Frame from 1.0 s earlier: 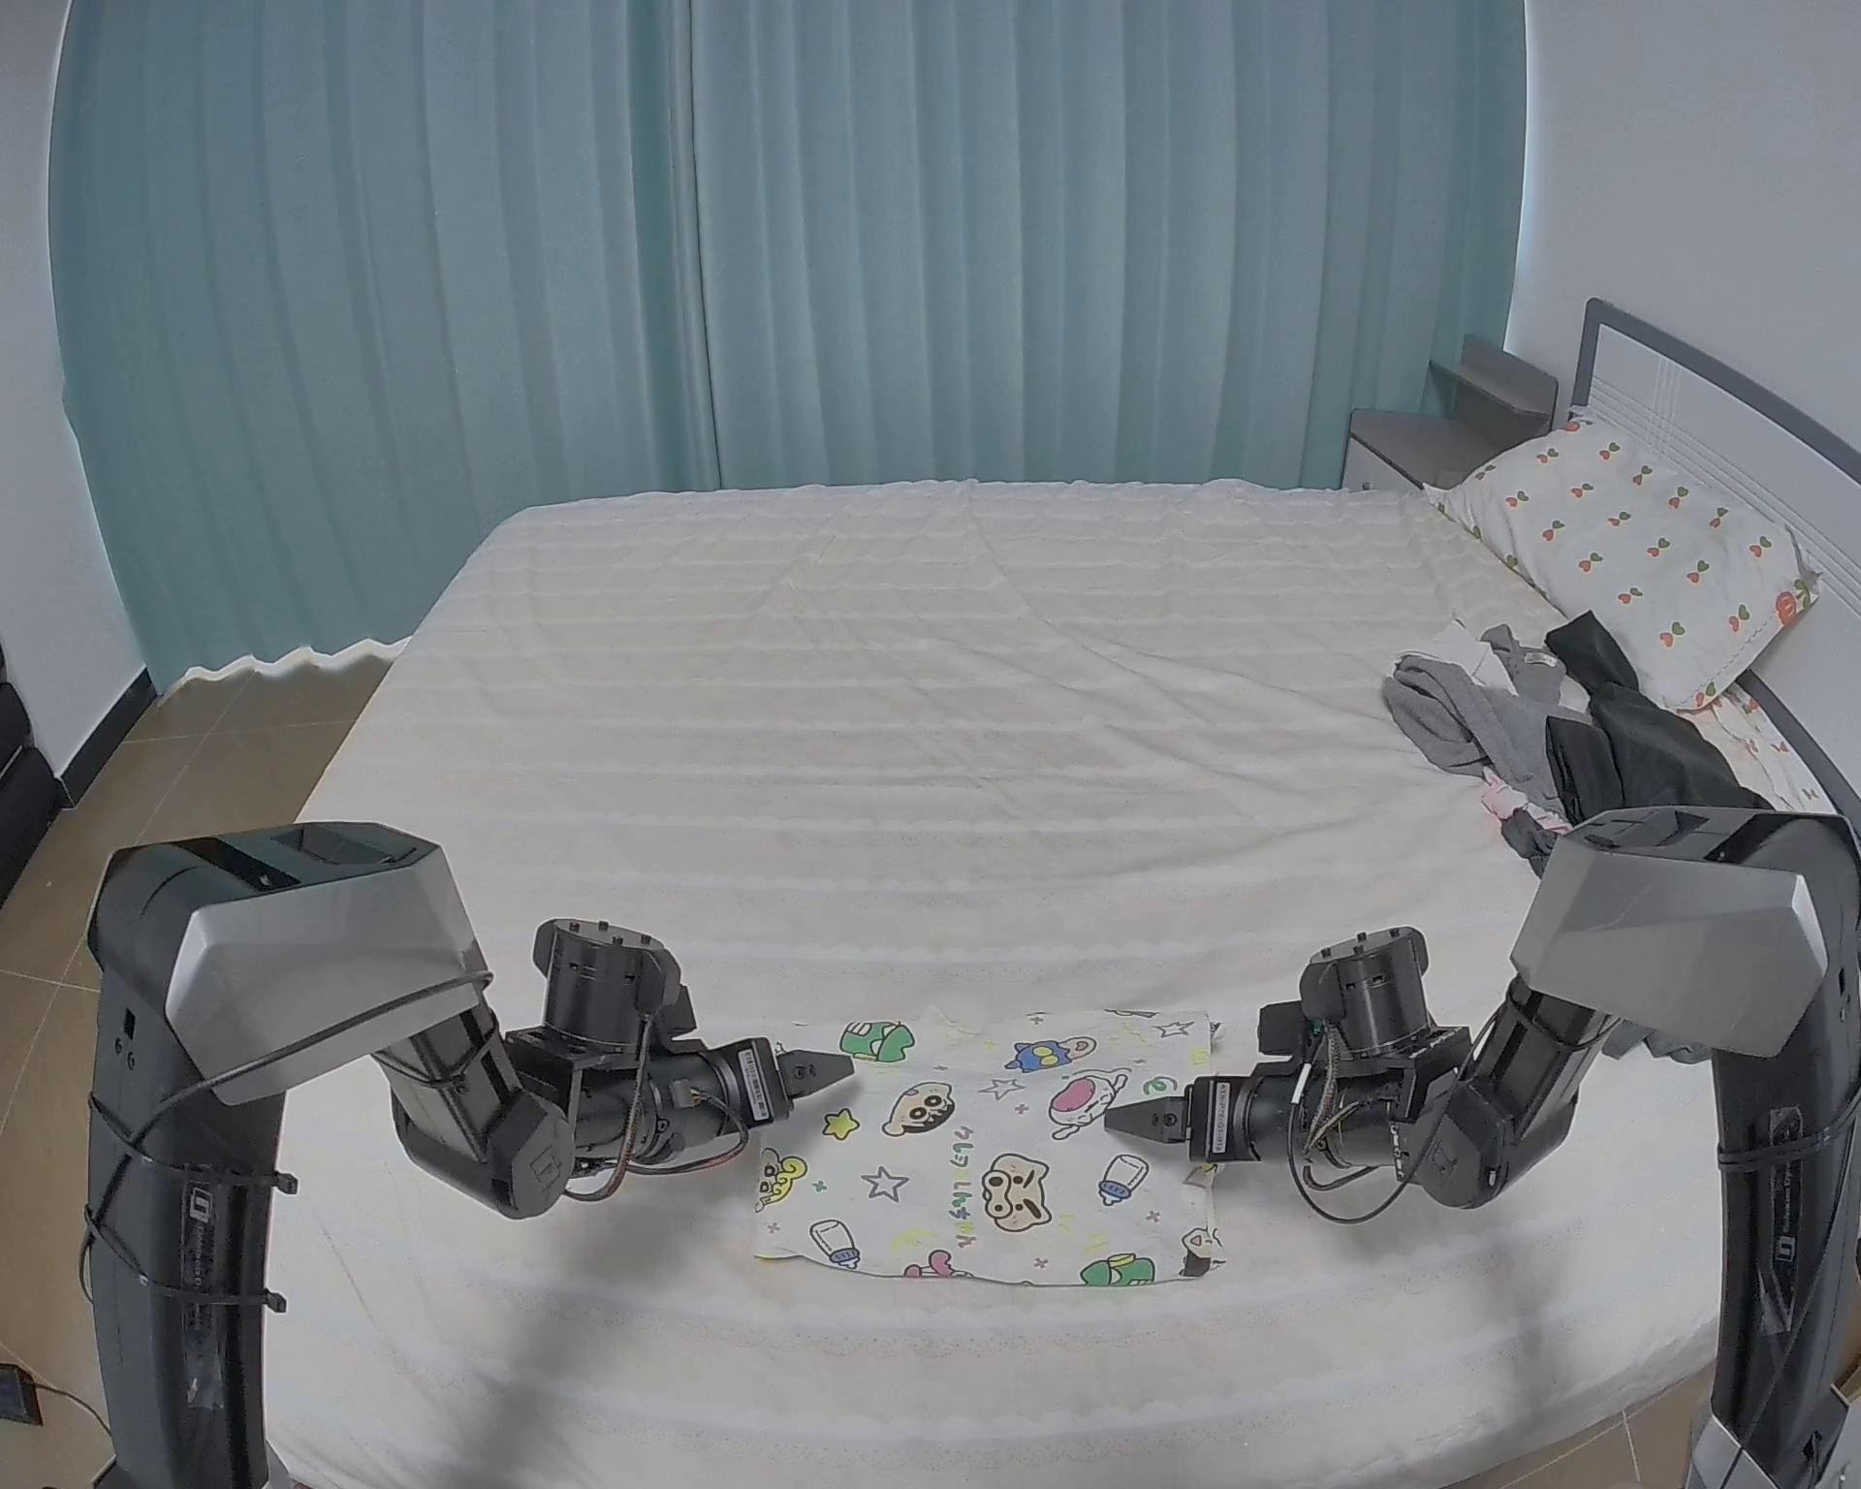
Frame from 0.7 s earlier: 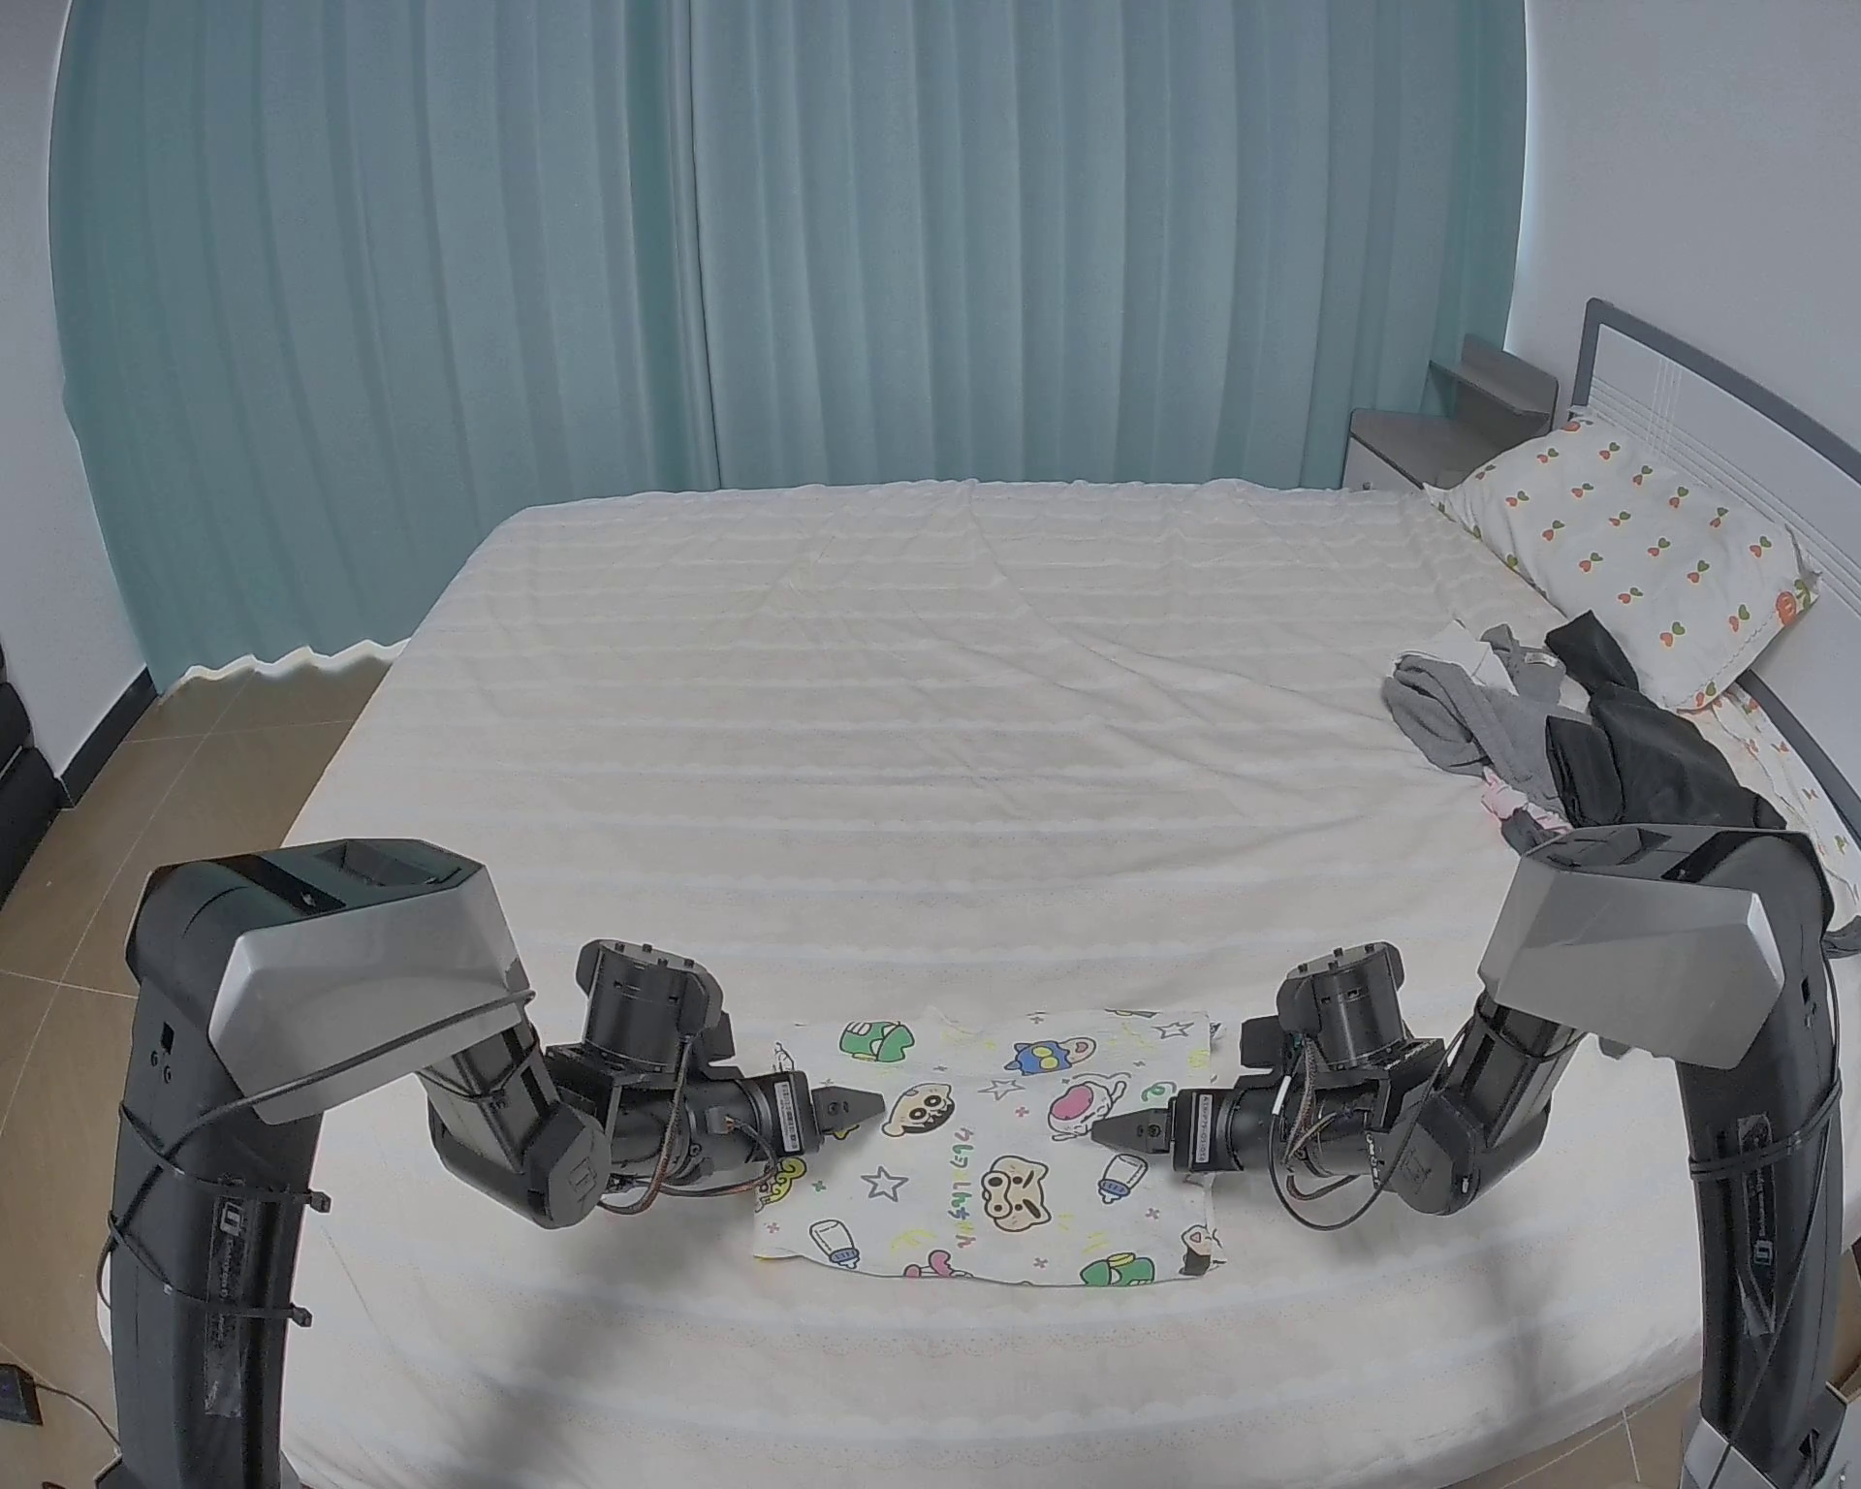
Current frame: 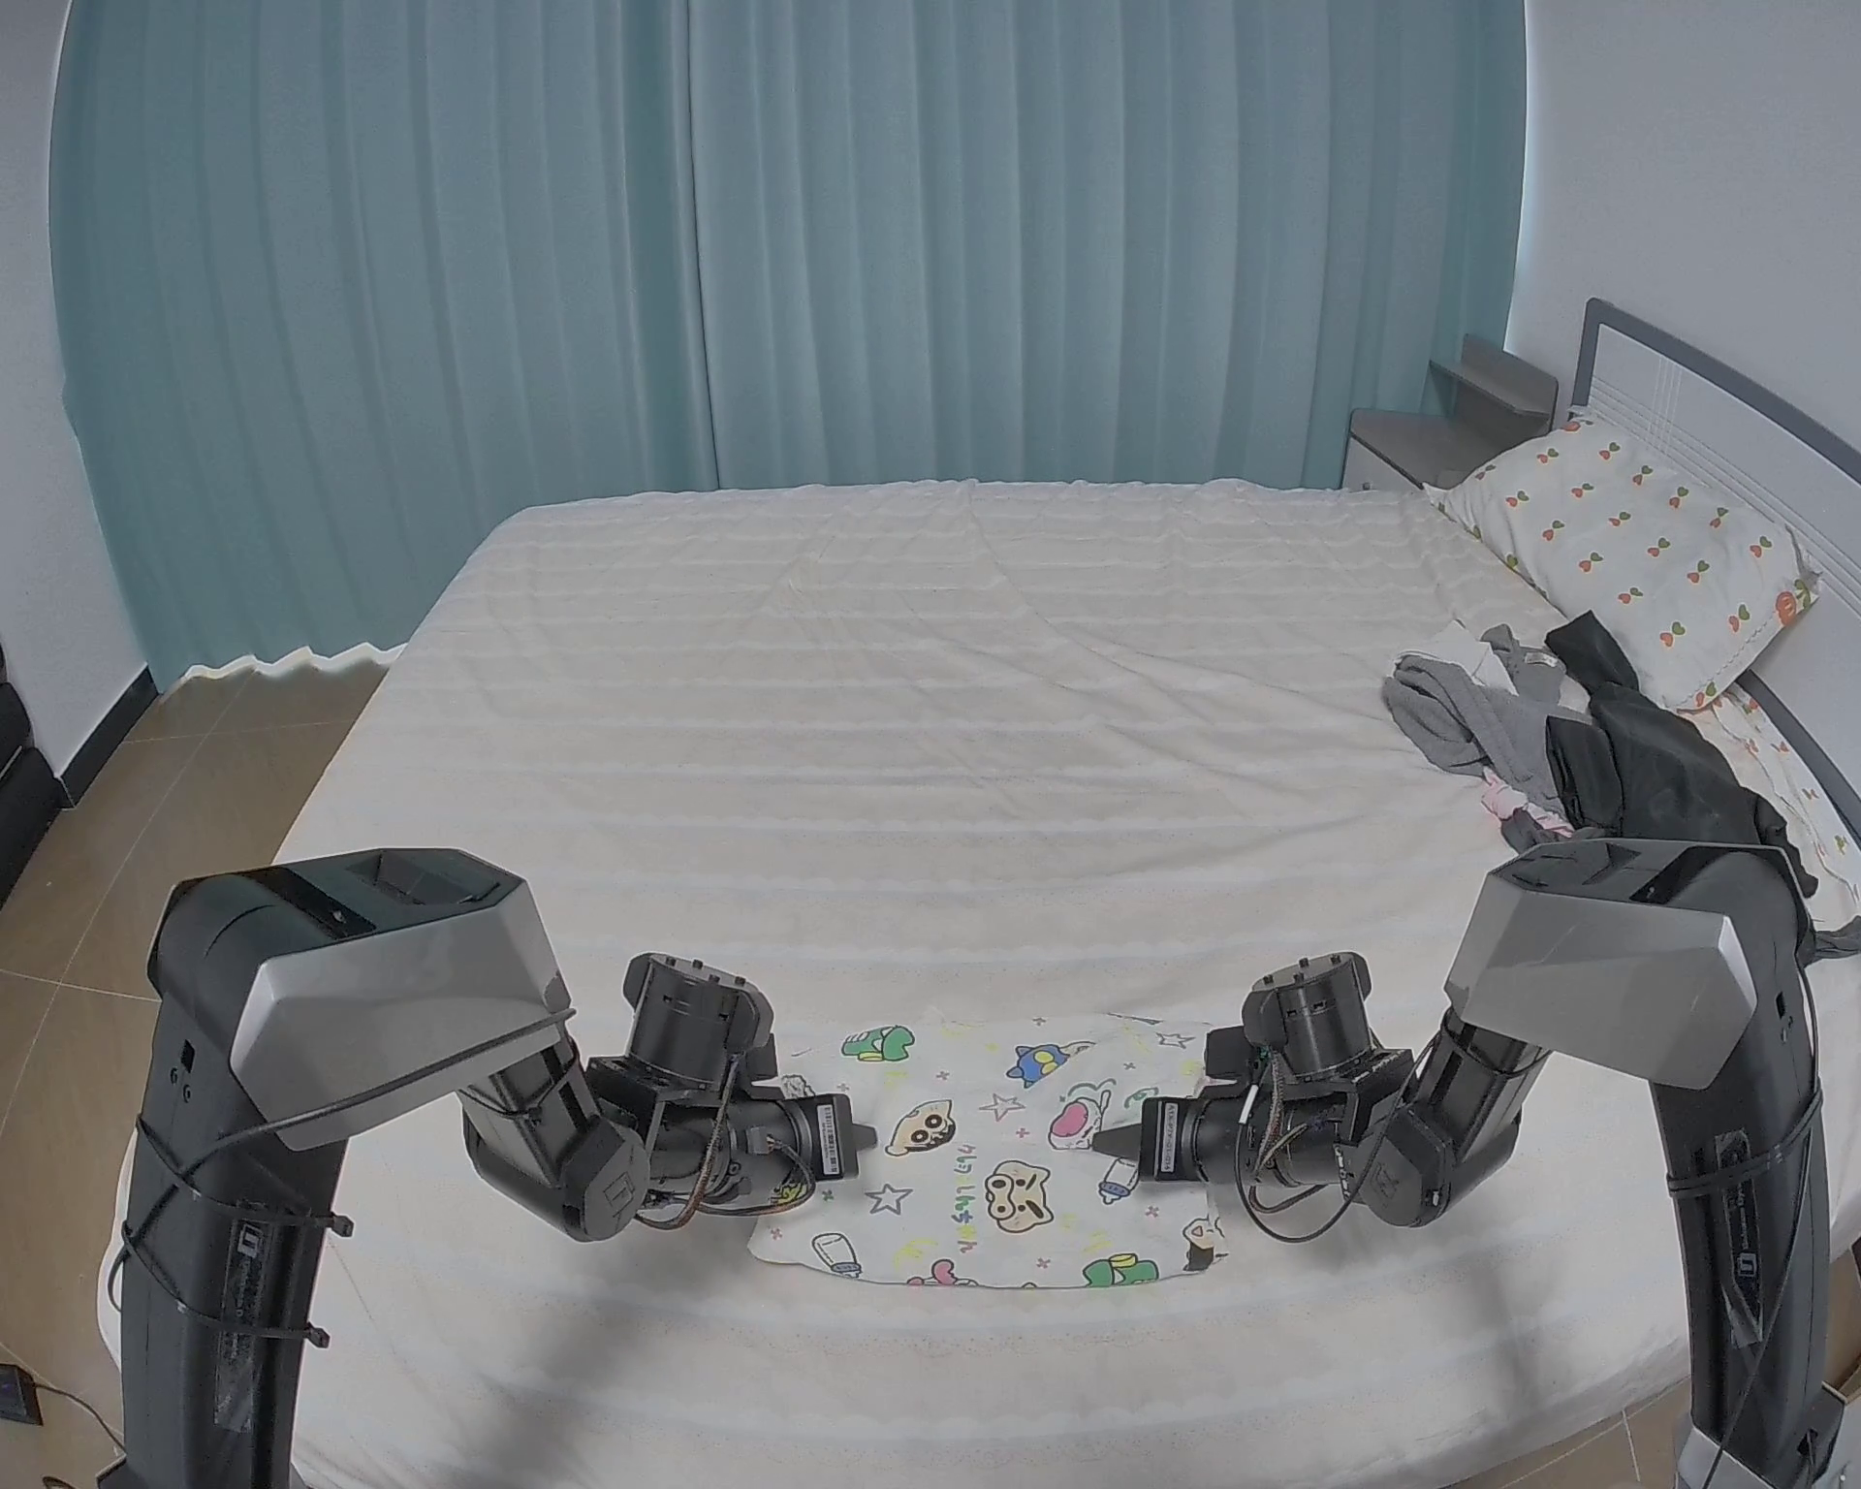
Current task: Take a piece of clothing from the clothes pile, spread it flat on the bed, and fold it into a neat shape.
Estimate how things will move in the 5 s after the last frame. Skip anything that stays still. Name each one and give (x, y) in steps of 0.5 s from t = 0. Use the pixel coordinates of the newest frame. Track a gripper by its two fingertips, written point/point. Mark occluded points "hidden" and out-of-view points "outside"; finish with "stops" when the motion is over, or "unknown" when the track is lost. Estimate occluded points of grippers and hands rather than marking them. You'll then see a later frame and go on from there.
folded white cartoon-print garment: (992, 1152) (994, 1147) (1006, 1139) (1039, 1139) (1072, 1135) (1088, 1148) (1075, 1168) (1063, 1183) stops
robot's left gripper: (844, 1141)/(861, 1139) (835, 1129)/(845, 1127) (853, 1121)/(864, 1118) (906, 1121)/(918, 1119) (942, 1123)/(954, 1120) (941, 1134)/(953, 1131) (916, 1151)/(928, 1148) (864, 1179)/(952, 1162) (754, 1212)/(890, 1205) (707, 1169)/(845, 1149) (520, 1000)/(676, 960)
robot's right gripper: (1104, 1137)/(1118, 1138) (1102, 1108)/(1108, 1109) (1107, 1094)/(1114, 1096) (1134, 1092)/(1141, 1094) (1174, 1086)/(1181, 1087) (1183, 1094)/(1189, 1096) (1172, 1129)/(1178, 1131) (1143, 1159)/(1210, 1171) (1198, 1221)/(1309, 1218) (1252, 1154)/(1366, 1151) (1442, 1022)/(1549, 1019)

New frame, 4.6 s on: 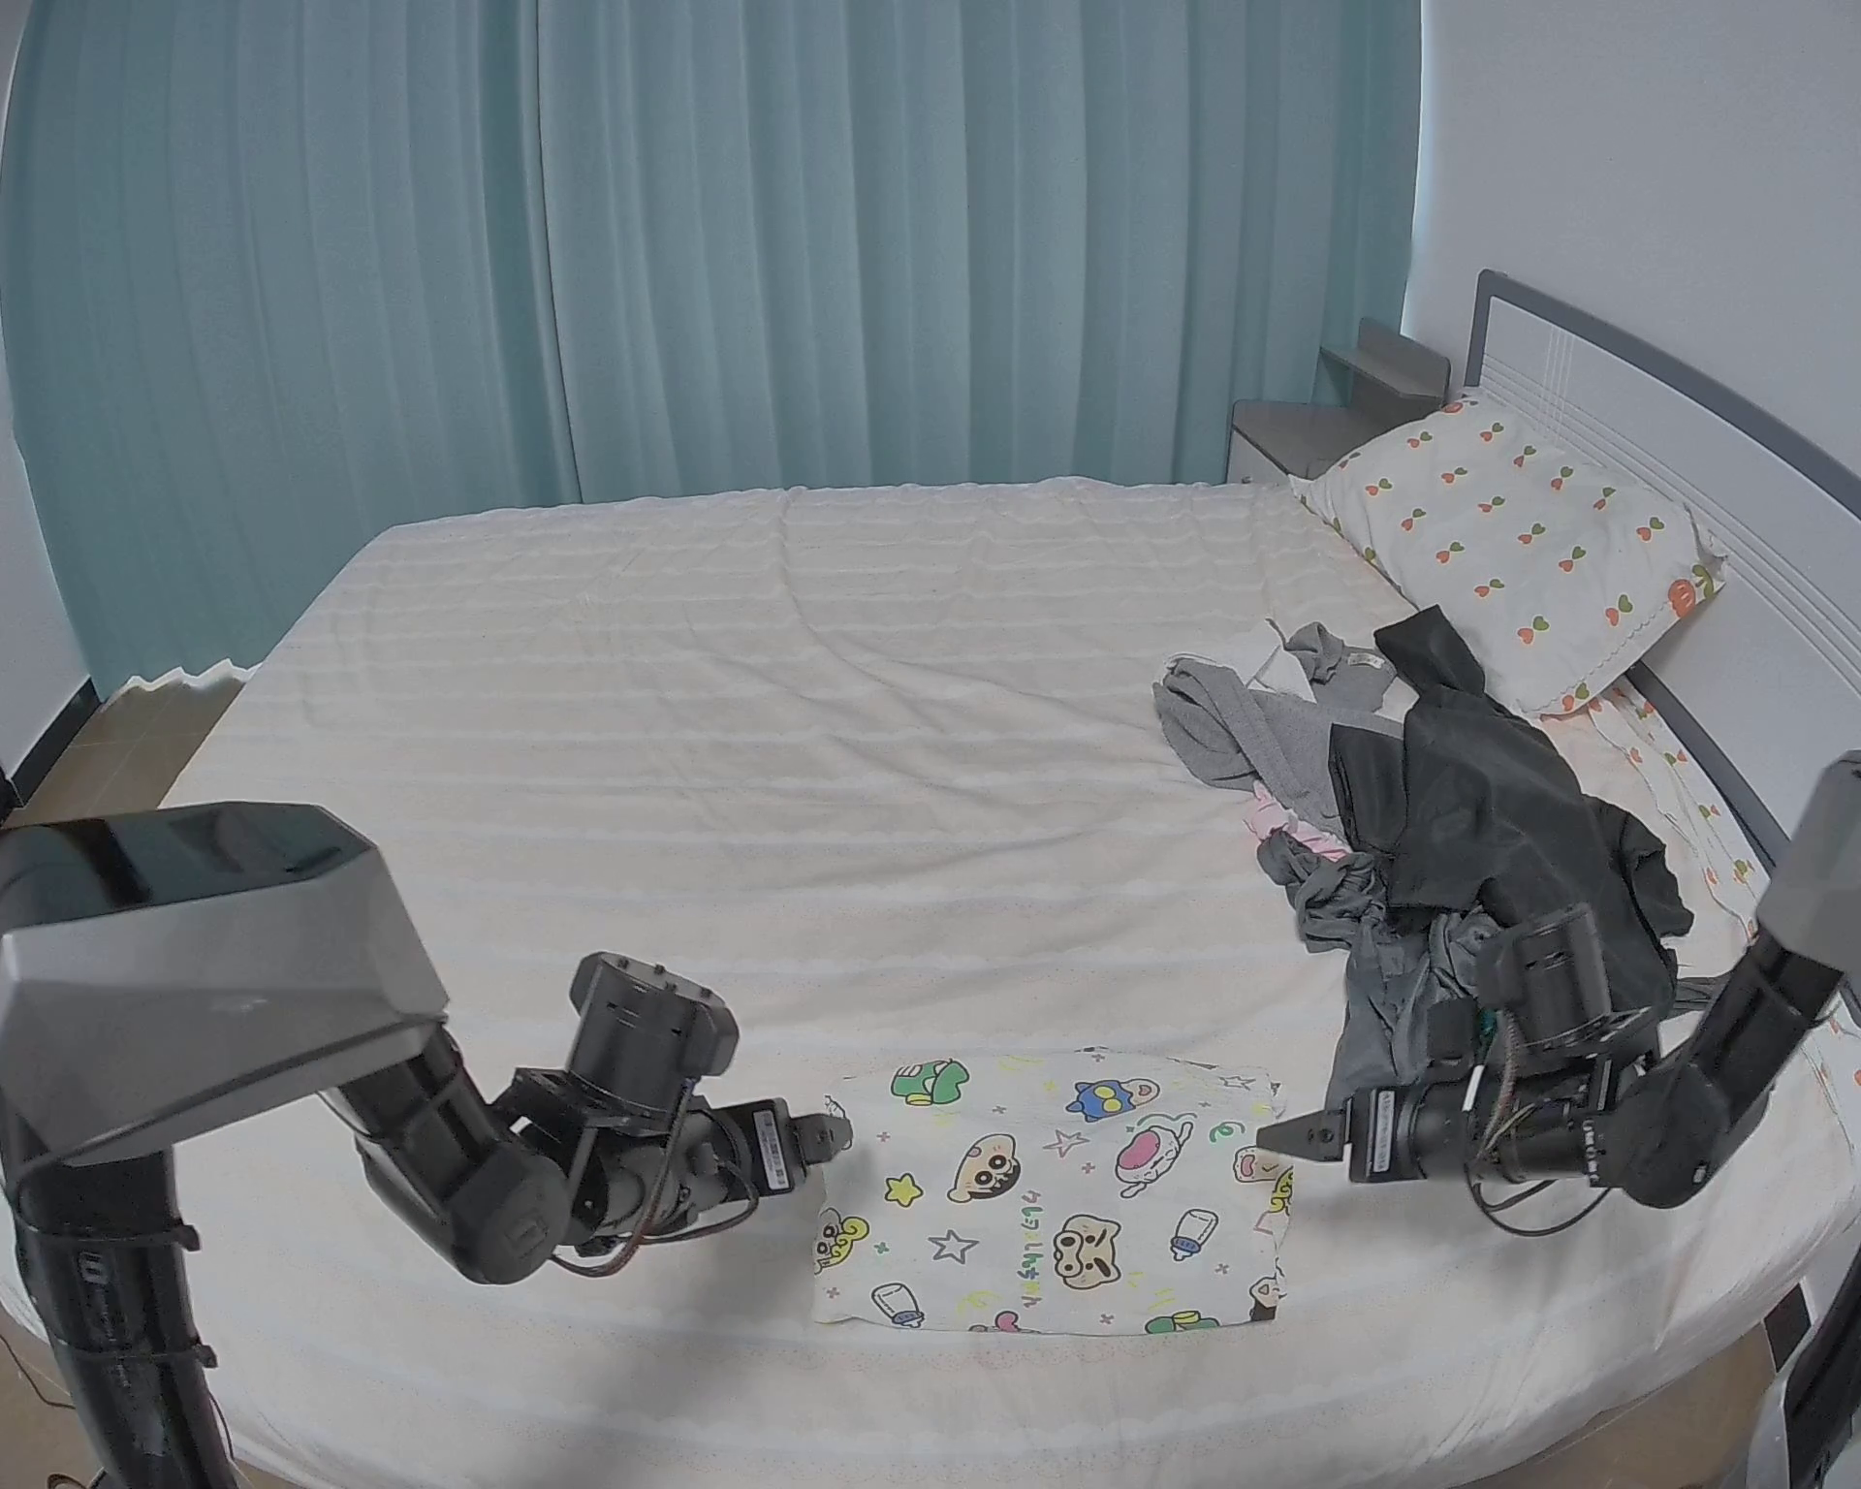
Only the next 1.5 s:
robot's left gripper: (685, 1139)/(824, 1113) (456, 965)/(616, 924) (42, 979)/(173, 935) outside/(12, 1134)
robot's right gripper: (1275, 1117)/(1388, 1116) (1503, 1019)/(1604, 1011) (1750, 1115)/(1831, 1080) (1757, 1255)/(1851, 1204)

